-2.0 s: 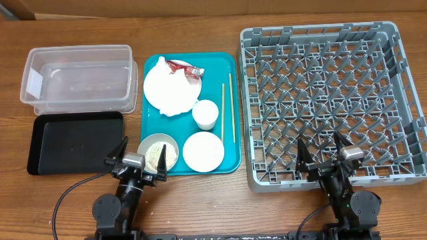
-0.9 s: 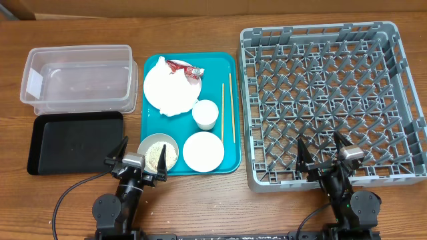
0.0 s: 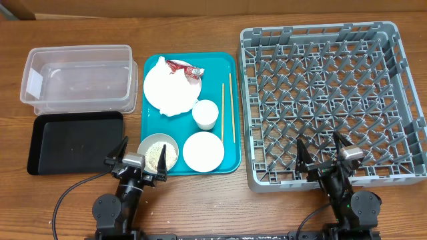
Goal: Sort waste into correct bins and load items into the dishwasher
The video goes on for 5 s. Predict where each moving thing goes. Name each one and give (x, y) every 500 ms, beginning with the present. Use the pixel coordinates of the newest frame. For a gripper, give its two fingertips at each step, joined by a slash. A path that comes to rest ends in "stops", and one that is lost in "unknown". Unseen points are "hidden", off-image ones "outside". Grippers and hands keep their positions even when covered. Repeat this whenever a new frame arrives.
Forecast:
crumpled white napkin: (171, 88) (171, 88) (171, 88) (171, 88) (171, 88) (171, 88) (171, 88) (171, 91) (161, 84) (129, 76) (95, 85)
robot's left gripper: (128, 138)/(164, 145) (134, 137)/(168, 147) (125, 127)/(163, 137) (120, 90)/(158, 99) (145, 70)/(179, 75) (149, 80)/(180, 78) (155, 86)/(183, 81) (171, 94)/(171, 94) (163, 75)/(164, 75) (101, 63)/(103, 61) (85, 73)/(108, 60)
robot's right gripper: (299, 139)/(333, 131) (289, 146)/(320, 133) (296, 138)/(331, 123) (298, 116)/(333, 103) (295, 107)/(328, 99) (291, 109)/(322, 107) (289, 111)/(320, 110) (287, 112)/(317, 111) stops

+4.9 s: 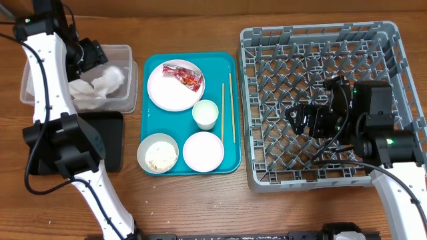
red snack wrapper: (184, 77) (184, 77) (184, 77) (184, 78) (181, 88) (116, 57) (114, 66) (112, 75) (111, 81) stops
robot's left gripper: (82, 77)/(106, 64) (138, 46)/(165, 41) (171, 71)/(195, 66) (174, 81)/(192, 77) (178, 87)/(178, 87) (109, 52)/(110, 51) (86, 78)/(111, 67) (103, 62)/(134, 54) (171, 87)/(198, 89) (190, 110)/(203, 111) (192, 116)/(192, 116)

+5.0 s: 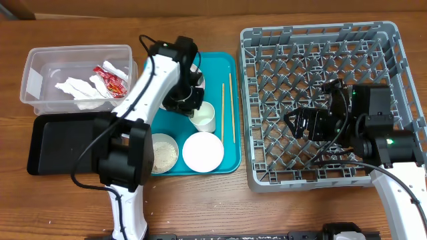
white cup: (202, 117) (217, 88) (230, 84) (241, 85) (252, 96) (263, 106) (277, 126) (275, 161) (272, 168) stops
robot's left gripper: (192, 116)/(192, 116) (209, 90)/(209, 90) (218, 84)/(218, 84) (232, 87)/(232, 87) (233, 88)/(233, 87) (229, 91)/(233, 86) (195, 88)/(207, 85) (181, 91)/(196, 90) (179, 91)/(196, 90) (190, 106)/(207, 107) (181, 122)/(197, 123)
robot's right gripper: (285, 118)/(314, 117) (267, 105)/(285, 100) (262, 99)/(266, 89) (238, 103)/(244, 89) (238, 97)/(243, 86) (254, 89)/(259, 83) (276, 130)/(292, 135) (272, 161)/(294, 162) (259, 146)/(292, 148) (258, 121)/(292, 124) (257, 122)/(292, 124)

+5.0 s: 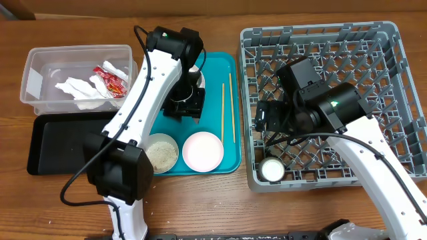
grey bowl: (158, 153) (158, 153) (157, 150) (156, 146) (155, 142) (132, 134) (113, 127) (96, 120) (85, 113) (85, 113) (90, 113)
white rice: (161, 157) (161, 157) (159, 153) (158, 150) (156, 146) (132, 138) (114, 139) (100, 145) (92, 149) stops
robot's left gripper: (181, 122)/(197, 123) (172, 133)/(185, 129) (168, 147)/(176, 143) (174, 146)/(176, 145) (174, 139)/(175, 139) (152, 126)/(152, 126) (116, 124)/(116, 124) (87, 120)/(87, 120) (77, 106)/(77, 106) (77, 105)/(77, 105) (75, 112)/(75, 112)

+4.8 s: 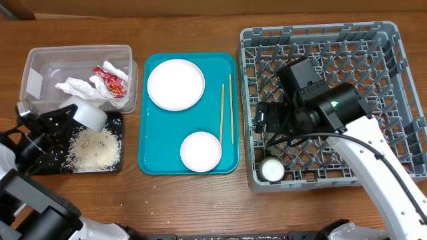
grey bowl: (85, 113) (99, 113) (130, 113) (164, 118) (164, 125) (165, 126) (165, 127) (165, 127) (166, 126) (167, 121) (177, 93)
robot's left gripper: (76, 107)/(76, 107) (76, 113)/(76, 113) (135, 97)/(135, 97) (184, 121)/(184, 121) (180, 129)/(185, 130) (162, 103)/(173, 101) (111, 90)/(123, 86) (104, 91)/(128, 82) (99, 92)/(134, 79) stops
robot's right gripper: (256, 124)/(292, 126) (256, 124)/(292, 126) (256, 122)/(291, 124) (255, 122)/(291, 124) (255, 120)/(290, 123) (231, 106)/(264, 106) (184, 113)/(208, 110) (178, 124)/(193, 122) (184, 123)/(189, 123) (187, 118)/(188, 118) (245, 55)/(245, 55)

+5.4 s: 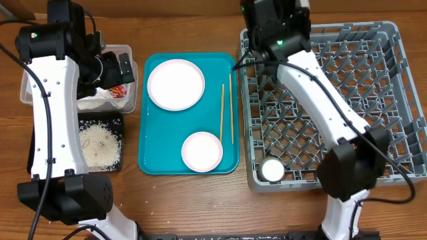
grey bowl: hidden (288, 32) (275, 45) (267, 55) (259, 66) (259, 66) (259, 66) hidden hidden hidden (259, 66)
large pale pink plate: (175, 85) (175, 85) (175, 85) (175, 85) (175, 85) (175, 85) (178, 82) (183, 77) (188, 71) (232, 55) (294, 35)
robot's right gripper: (305, 14)/(305, 14) (299, 29)/(299, 29) (286, 42)/(286, 42) (255, 61)/(266, 49) (234, 69)/(257, 51) (185, 77)/(203, 74) (194, 89)/(207, 91) (202, 97)/(205, 98) (211, 95)/(211, 95) (275, 37)/(275, 37) (350, 39)/(350, 39)

